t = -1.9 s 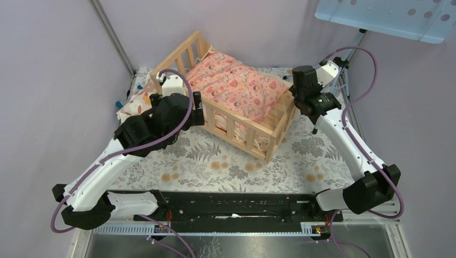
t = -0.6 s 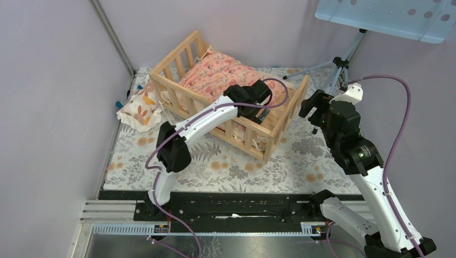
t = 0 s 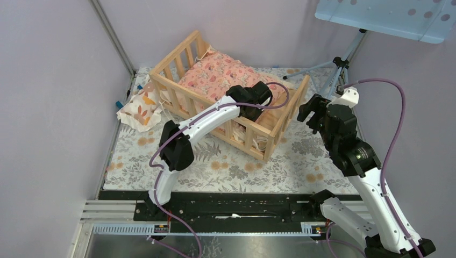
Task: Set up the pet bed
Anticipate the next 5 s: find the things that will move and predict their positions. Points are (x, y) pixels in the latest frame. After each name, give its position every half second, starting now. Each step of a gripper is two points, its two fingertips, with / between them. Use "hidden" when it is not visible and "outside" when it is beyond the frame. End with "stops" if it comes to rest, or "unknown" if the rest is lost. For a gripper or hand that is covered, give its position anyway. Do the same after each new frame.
robot's left gripper: (245, 127)/(246, 127) (255, 119)/(255, 119) (258, 123)/(258, 123) (254, 122)/(261, 126) (225, 90)/(245, 98) (197, 114)/(211, 119) (197, 126)/(210, 131) (201, 131)/(214, 135) (205, 129)/(217, 133) (209, 128)/(221, 132) (211, 128)/(223, 132)
robot's right gripper: (301, 106)/(320, 112) (300, 109)/(318, 115) (297, 115)/(315, 120) (300, 116)/(319, 120) (284, 93)/(303, 95) (268, 91)/(279, 90) (247, 109)/(258, 105) (243, 132)/(257, 126) (250, 122)/(261, 118) (252, 130)/(261, 127) (253, 135)/(253, 135)

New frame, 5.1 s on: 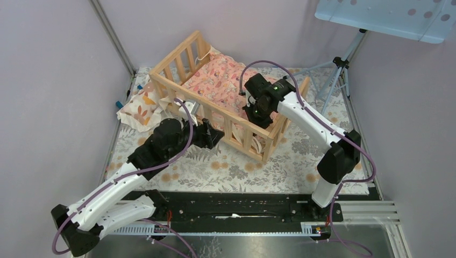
pink patterned mattress with ties: (233, 93) (233, 93) (233, 93) (233, 93) (233, 93) (231, 91) (225, 87) (219, 84) (213, 83) stops
robot's left gripper: (212, 128)/(224, 132) (213, 102)/(227, 108) (248, 89)/(262, 96) (248, 115)/(261, 126) (246, 124)/(250, 128) (243, 118)/(244, 118) (231, 86)/(231, 86) (219, 86)/(220, 86) (207, 81)/(207, 81) stops
robot's right gripper: (253, 135)/(253, 135) (259, 109)/(259, 108) (297, 87)/(306, 88) (301, 102)/(311, 103) (300, 106)/(311, 107) (294, 105)/(306, 105) (272, 96)/(284, 95) (257, 85)/(268, 82) (241, 96)/(252, 92) (234, 104)/(243, 101) (230, 101)/(234, 99)

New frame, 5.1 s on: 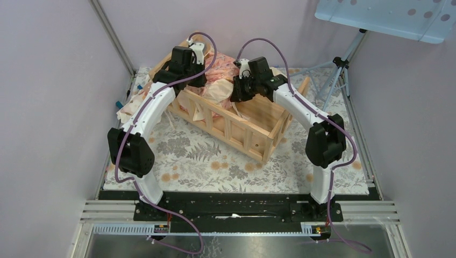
pink patterned mattress with ties: (212, 83) (214, 83) (217, 85) (219, 86) (221, 87) stops
robot's left gripper: (205, 80)/(206, 80) (213, 81)/(213, 81) (219, 84)/(219, 84) (219, 82)/(225, 84) (221, 79)/(228, 82) (238, 97)/(241, 99) (244, 97)/(245, 99) (245, 98)/(247, 101) (245, 97)/(247, 100) stops
robot's right gripper: (231, 100)/(233, 99) (241, 101)/(241, 101) (251, 106)/(251, 106) (250, 103)/(250, 103) (252, 105)/(252, 105) (248, 95)/(248, 95) (248, 91)/(248, 91) (247, 91)/(248, 92) (247, 94)/(247, 94) stops

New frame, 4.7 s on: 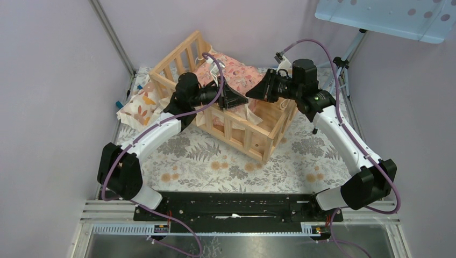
robot's left gripper: (248, 99)/(248, 100) (248, 99)/(248, 100) (248, 100)/(248, 100) (248, 100)/(248, 100) (246, 98)/(246, 99) (239, 94)/(239, 95) (234, 93)/(235, 93) (237, 96)/(238, 96) (253, 106)/(253, 106) (259, 110)/(259, 110) (265, 114)/(265, 115)
robot's right gripper: (247, 94)/(247, 94) (246, 95)/(250, 96) (248, 96)/(248, 96) (255, 100)/(255, 100) (262, 102)/(262, 102) (270, 108)/(270, 108) (268, 107)/(268, 107) (254, 120)/(254, 120) (256, 127)/(256, 127) (257, 127)/(257, 127) (259, 125)/(266, 121)

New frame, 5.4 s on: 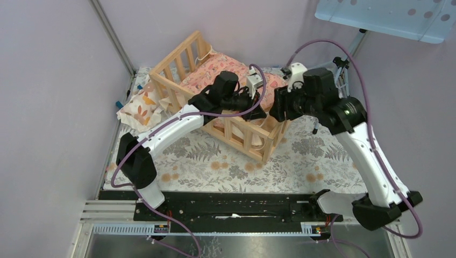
robot's left gripper: (267, 117)/(267, 117) (252, 115)/(252, 115) (243, 114)/(243, 115) (241, 116)/(241, 116) (241, 117)/(242, 118) (241, 118)/(241, 119) (240, 117)/(241, 119) (223, 101)/(235, 112) (200, 107)/(216, 114) (194, 112)/(211, 117) (189, 118)/(207, 121)
robot's right gripper: (270, 112)/(281, 108) (269, 105)/(280, 101) (253, 110)/(261, 101) (248, 123)/(252, 112) (245, 125)/(246, 113) (242, 120)/(242, 113) (241, 116)/(241, 116) (244, 117)/(244, 117) (241, 123)/(241, 123) (234, 135)/(234, 135) (231, 140)/(230, 137)

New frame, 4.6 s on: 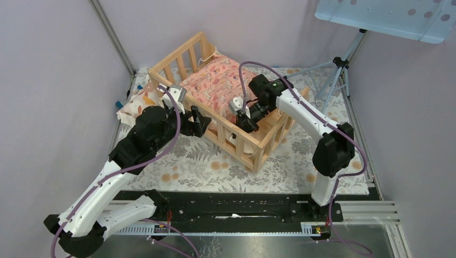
robot's left gripper: (194, 113)/(211, 118) (188, 120)/(205, 123) (186, 123)/(203, 124) (186, 123)/(204, 124) (190, 133)/(205, 130) (207, 144)/(216, 140) (222, 150)/(227, 146) (226, 146)/(229, 142) (229, 146)/(231, 140) (233, 144)/(233, 141) (230, 142)/(230, 142)
robot's right gripper: (232, 138)/(232, 138) (231, 139)/(230, 137) (234, 135)/(231, 130) (234, 132)/(231, 125) (240, 113)/(243, 98) (266, 85)/(281, 79) (282, 99)/(296, 98) (311, 105)/(324, 109) (311, 124)/(323, 130) (306, 135)/(318, 141) (306, 134)/(321, 139)

